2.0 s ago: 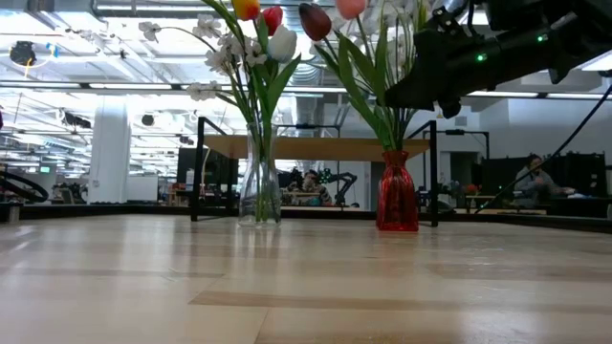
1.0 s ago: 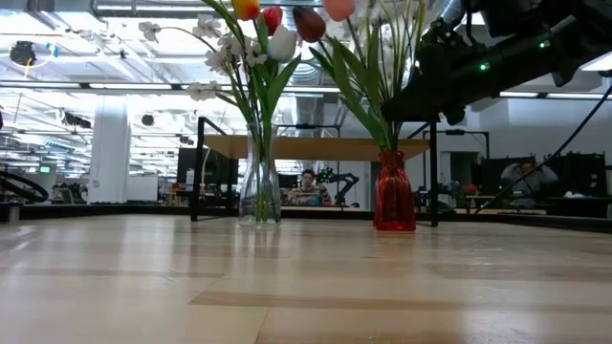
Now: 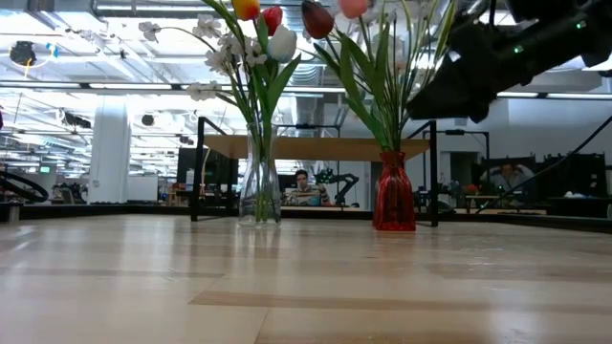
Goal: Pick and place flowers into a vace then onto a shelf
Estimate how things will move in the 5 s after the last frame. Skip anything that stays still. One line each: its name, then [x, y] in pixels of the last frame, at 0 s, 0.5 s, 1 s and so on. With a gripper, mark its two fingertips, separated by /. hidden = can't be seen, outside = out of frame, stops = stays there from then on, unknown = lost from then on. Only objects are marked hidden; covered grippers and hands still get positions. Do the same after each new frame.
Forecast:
robot's right gripper: [404, 106]/[408, 113] [421, 123]/[425, 130] [454, 139]/[455, 146] [469, 70]/[467, 88] [496, 63]/[494, 83] [476, 107]/[480, 121] [447, 124]/[451, 135] [433, 137]/[438, 146] [424, 121]/[430, 134] [433, 146]/[441, 159] [428, 153]/[438, 162]

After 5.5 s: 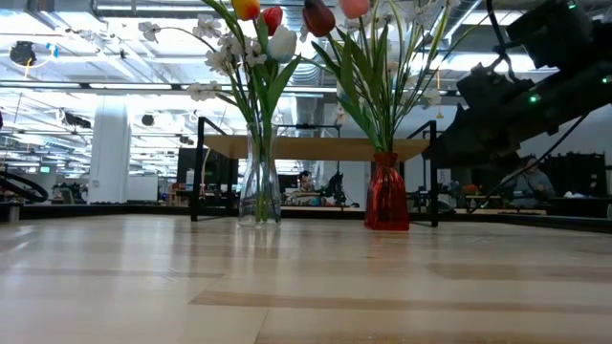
robot's right gripper: [422, 157]/[431, 166] [418, 155]/[430, 164] [422, 156]/[431, 161] [397, 166]/[411, 170] [385, 164]/[401, 168] [391, 166]/[405, 168] [382, 156]/[399, 161] [374, 158]/[391, 163] [376, 163]/[387, 166] [377, 162]/[386, 165] [376, 158]/[384, 161]

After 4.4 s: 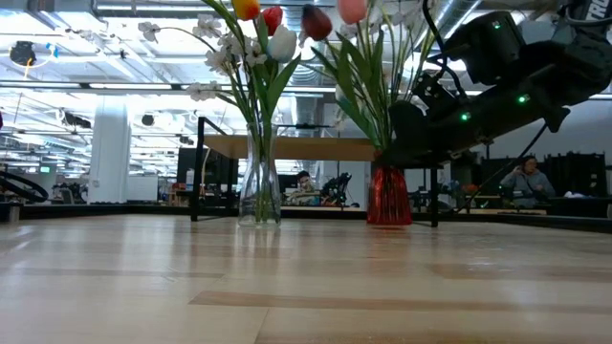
red glass vase: [389, 188] [388, 185] [382, 173] [381, 139] [393, 91] [389, 69] [392, 75] [386, 112] [382, 123] stops
bouquet with pink and maroon tulips: [376, 84] [374, 82] [373, 67] [377, 40] [396, 14] [387, 8] [385, 13] [376, 44] [371, 53] stops
robot's right gripper: [377, 162]/[386, 165] [376, 159]/[385, 162] [374, 150]/[382, 154] [367, 118]/[375, 121] [389, 68]/[396, 73] [386, 44]/[393, 48] [387, 52]/[394, 56] [380, 97]/[387, 100] [375, 110]/[382, 112] [370, 110]/[381, 113] [383, 101]/[395, 105]

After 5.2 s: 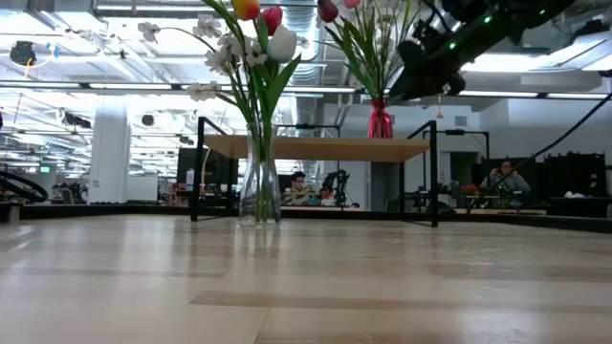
robot's left gripper: outside outside outside outside outside outside outside outside [122, 35]/[138, 2] [144, 132]/[183, 107] [172, 130]/[207, 115]
robot's right gripper: [389, 97]/[400, 100] [399, 55]/[408, 66] [407, 28]/[415, 42] [401, 16]/[410, 38] [392, 5]/[400, 31] outside/[422, 13] outside/[450, 4] outside/[464, 5] outside stops

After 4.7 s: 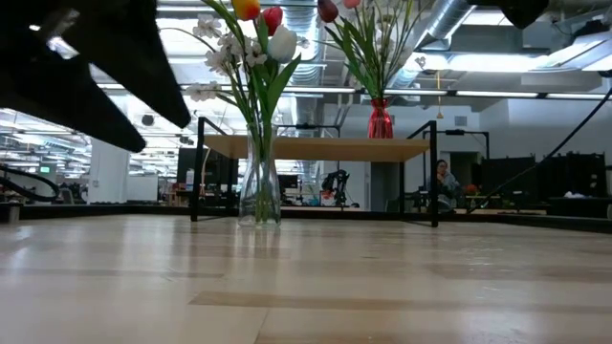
robot's left gripper: [144, 143]/[183, 123] [168, 161]/[199, 147] [201, 158]/[228, 157] [217, 157]/[245, 156] [224, 162]/[252, 166] [233, 174]/[261, 181] [231, 199]/[261, 205] [239, 170]/[270, 172] [243, 160]/[272, 165] [246, 150]/[277, 157] [243, 162]/[275, 166]
robot's right gripper: outside outside outside/[467, 10] outside/[470, 19] outside/[469, 21] outside/[470, 21] outside/[469, 19] outside/[470, 17] stops

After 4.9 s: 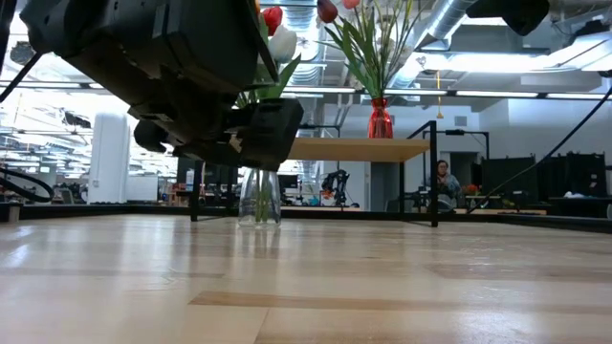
robot's left gripper: [244, 161]/[275, 168] [243, 159]/[276, 166] [239, 147]/[288, 155] [240, 131]/[290, 134] [205, 118]/[251, 116] [178, 127]/[220, 123] [180, 136]/[222, 129] [192, 167]/[231, 166] [207, 173]/[246, 176] [219, 169]/[258, 169] [235, 169]/[274, 171]
robot's right gripper: outside/[470, 13] outside/[470, 13] outside/[470, 13] outside/[470, 11] outside/[452, 8] outside outside outside/[439, 3] outside/[434, 9] outside/[431, 14] outside/[431, 15]

